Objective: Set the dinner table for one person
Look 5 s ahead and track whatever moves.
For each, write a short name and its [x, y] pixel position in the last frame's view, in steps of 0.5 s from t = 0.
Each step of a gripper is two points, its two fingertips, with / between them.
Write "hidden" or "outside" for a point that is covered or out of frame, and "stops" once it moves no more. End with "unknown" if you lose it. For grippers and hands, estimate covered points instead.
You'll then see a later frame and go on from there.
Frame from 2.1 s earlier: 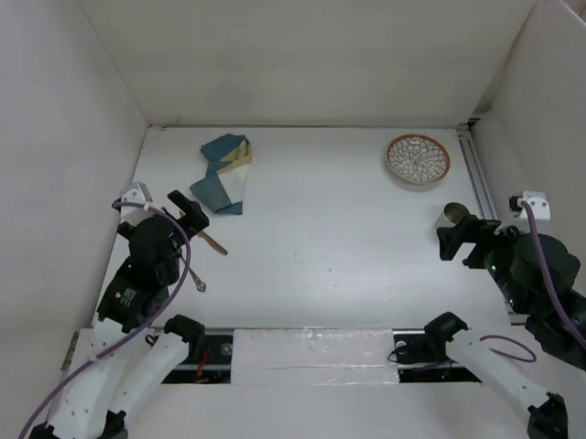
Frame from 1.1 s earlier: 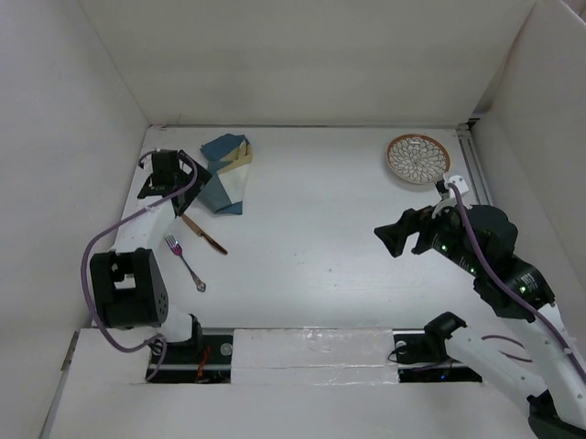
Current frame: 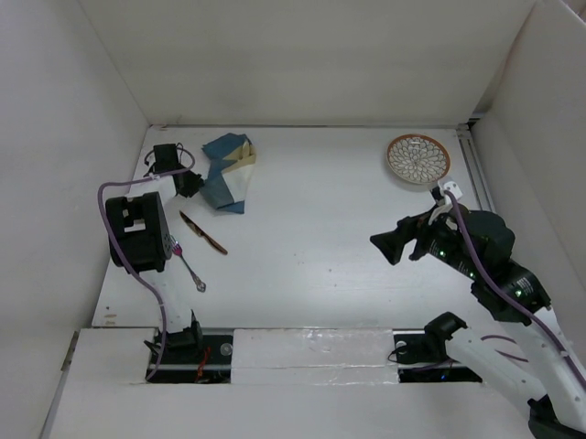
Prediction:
blue and tan checked placemat: [227, 174] [235, 166] [263, 176] [264, 177] [264, 177] [264, 177] [264, 177] [264, 177] [264, 177] [264, 177] [272, 173]
robot's left gripper: [199, 187]/[201, 184] [219, 150]/[220, 149] [292, 189]/[319, 186] [236, 172]/[264, 157] [238, 211]/[261, 192] [245, 232]/[259, 206] [245, 214]/[252, 192] [248, 210]/[248, 210] [246, 211]/[247, 210] stops
robot's right gripper: [370, 236]/[396, 222] [366, 233]/[391, 219] [365, 230]/[392, 218] [335, 209]/[361, 202] [314, 172]/[333, 173] [307, 176]/[324, 181] [310, 175]/[326, 180] [309, 172]/[324, 178] [305, 167]/[318, 174] [300, 176]/[310, 182] [306, 187]/[306, 187]

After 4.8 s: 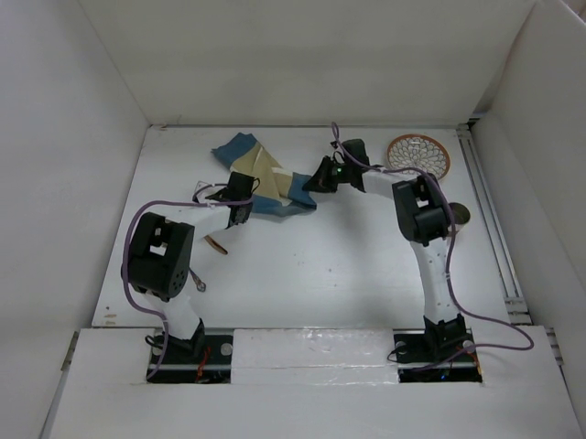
blue and tan checked placemat: [264, 177] [288, 164] [294, 159] [309, 168] [300, 110] [318, 183] [317, 192] [317, 195] [315, 195] [309, 198] [309, 198]
robot's left gripper: [245, 208]/[245, 207] [222, 129]/[223, 128] [200, 137]/[200, 136] [215, 99]/[216, 98] [223, 77]/[223, 77] [245, 197]/[246, 196] [225, 199]/[246, 183] [257, 174]/[280, 160] [258, 187]/[282, 173] [252, 192]/[275, 177] [252, 192]/[275, 176]
robot's right gripper: [304, 189]/[304, 189] [346, 145]/[346, 145] [389, 147]/[389, 147] [387, 100]/[387, 100] [381, 87]/[381, 87] [369, 200]/[377, 203] [372, 187]/[394, 192] [363, 192]/[386, 200] [372, 186]/[395, 193] [378, 182]/[401, 189] [378, 182]/[401, 189]

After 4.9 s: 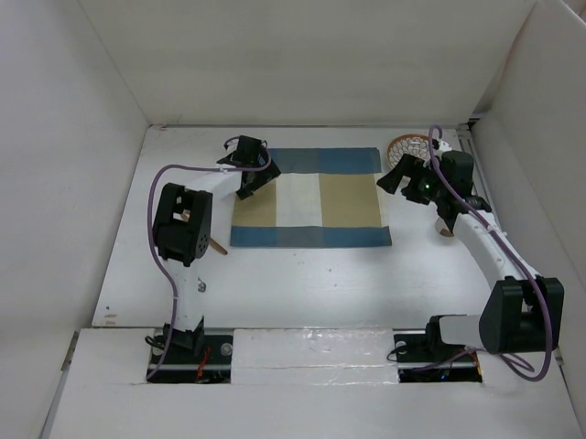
patterned plate with brown rim: [418, 159] [418, 159] [418, 159] [418, 159] [418, 159] [418, 159] [416, 157] [414, 147] [393, 138] [314, 169] [306, 180]
robot's left gripper: [252, 192]/[275, 176] [252, 191]/[276, 176] [253, 187]/[278, 173] [217, 143]/[246, 124] [204, 187]/[237, 173] [201, 203]/[234, 191] [200, 202]/[233, 190] [197, 201]/[231, 189] [196, 201]/[229, 188] [198, 201]/[232, 189] [203, 204]/[236, 194]
robot's right gripper: [378, 182]/[401, 189] [378, 182]/[400, 189] [379, 180]/[402, 188] [410, 159]/[434, 171] [437, 155]/[458, 173] [436, 164]/[452, 183] [438, 171]/[441, 175] [437, 168]/[437, 169] [420, 143]/[421, 143] [340, 175]/[340, 175] [331, 185]/[331, 186]

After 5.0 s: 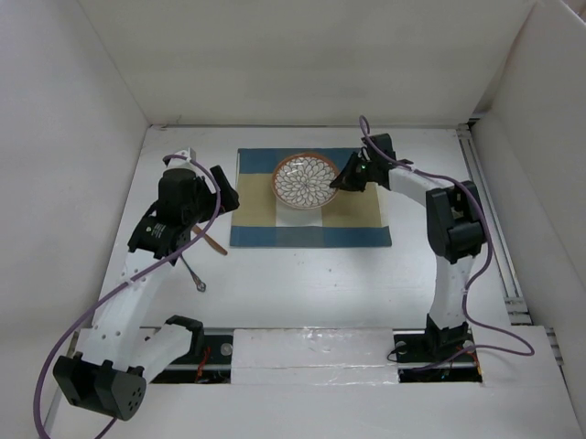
white metal cup: hidden hidden hidden hidden [452, 219] [452, 219] [452, 219] [452, 219] [448, 217] [417, 173] [374, 151]
robot's right gripper: [331, 185]/[331, 186] [328, 189]/[328, 189] [331, 194]/[331, 194] [334, 193]/[334, 193] [329, 176]/[344, 186] [375, 157]/[401, 168] [470, 192]/[495, 216] [460, 206]/[478, 230] [456, 220]/[461, 226] [437, 188]/[438, 189] [376, 149]/[377, 149]

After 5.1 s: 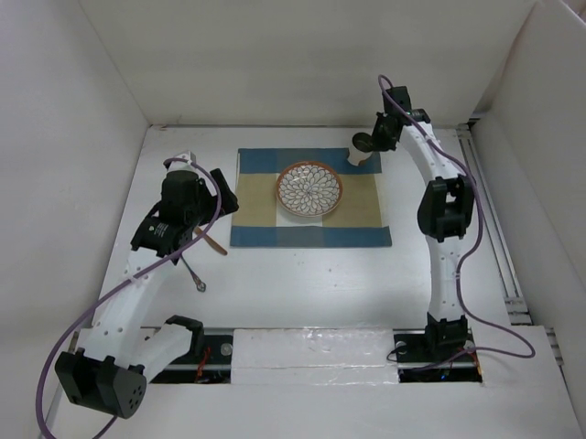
copper knife: [203, 232] [203, 232] [203, 232] [203, 232] [203, 232] [203, 232] [203, 232] [202, 234] [201, 239] [214, 193] [329, 191]
robot's left gripper: [202, 209]/[235, 197] [202, 209]/[235, 197] [202, 209]/[235, 197] [200, 209]/[233, 197] [196, 222]/[223, 201] [206, 243]/[227, 221] [201, 249]/[217, 231] [204, 243]/[209, 237] [204, 240]/[205, 239] [217, 192]/[219, 190] [334, 194]/[336, 193]
robot's right gripper: [374, 149]/[375, 149] [376, 149]/[376, 149] [368, 153]/[380, 157] [379, 119]/[408, 130] [355, 186]/[387, 188] [321, 227]/[352, 221] [327, 229]/[359, 223] [331, 226]/[362, 221] [332, 224]/[364, 219] [347, 215]/[380, 213] [409, 180]/[446, 188]

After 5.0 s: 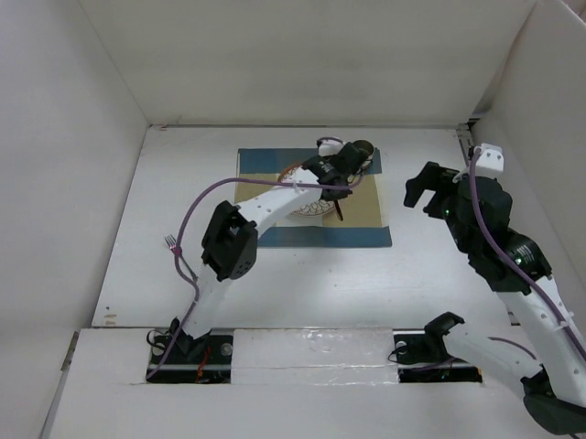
copper knife: [333, 191] [352, 198] [360, 204] [364, 207] stops
iridescent purple fork: [185, 263] [185, 263] [185, 263] [185, 263] [185, 263] [185, 263] [185, 263] [185, 263] [185, 263] [186, 246] [226, 180]
robot's left gripper: [334, 194]/[336, 193] [353, 202]/[355, 202] [361, 211]/[363, 211] [365, 212]/[366, 212] [363, 212]/[370, 211] [352, 194]/[376, 192] [183, 217]/[206, 189] [175, 268]/[193, 242] [184, 266]/[189, 258] [183, 251]/[183, 250] [249, 182]/[250, 182]
robot's right gripper: [409, 180]/[446, 188] [415, 188]/[453, 194] [413, 189]/[451, 194] [412, 191]/[450, 196] [413, 191]/[451, 196] [415, 192]/[453, 197] [385, 207]/[418, 204] [371, 207]/[401, 202] [372, 205]/[403, 200] [375, 203]/[407, 199] [381, 198]/[412, 197]

